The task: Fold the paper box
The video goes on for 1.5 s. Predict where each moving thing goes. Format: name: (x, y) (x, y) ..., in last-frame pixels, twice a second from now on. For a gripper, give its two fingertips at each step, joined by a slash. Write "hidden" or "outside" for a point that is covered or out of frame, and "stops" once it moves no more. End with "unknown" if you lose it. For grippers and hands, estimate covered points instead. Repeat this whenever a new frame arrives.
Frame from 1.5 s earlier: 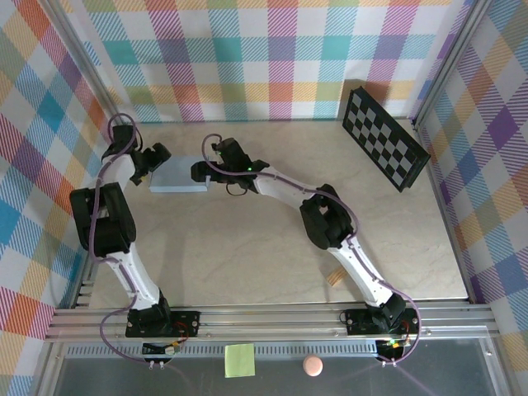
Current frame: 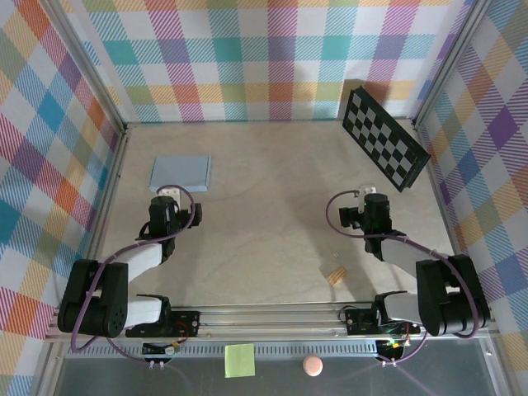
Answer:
robot's left gripper: (165, 206)/(194, 205) (172, 196)/(200, 197) stops
robot's right gripper: (347, 210)/(376, 204) (346, 192)/(374, 188) stops

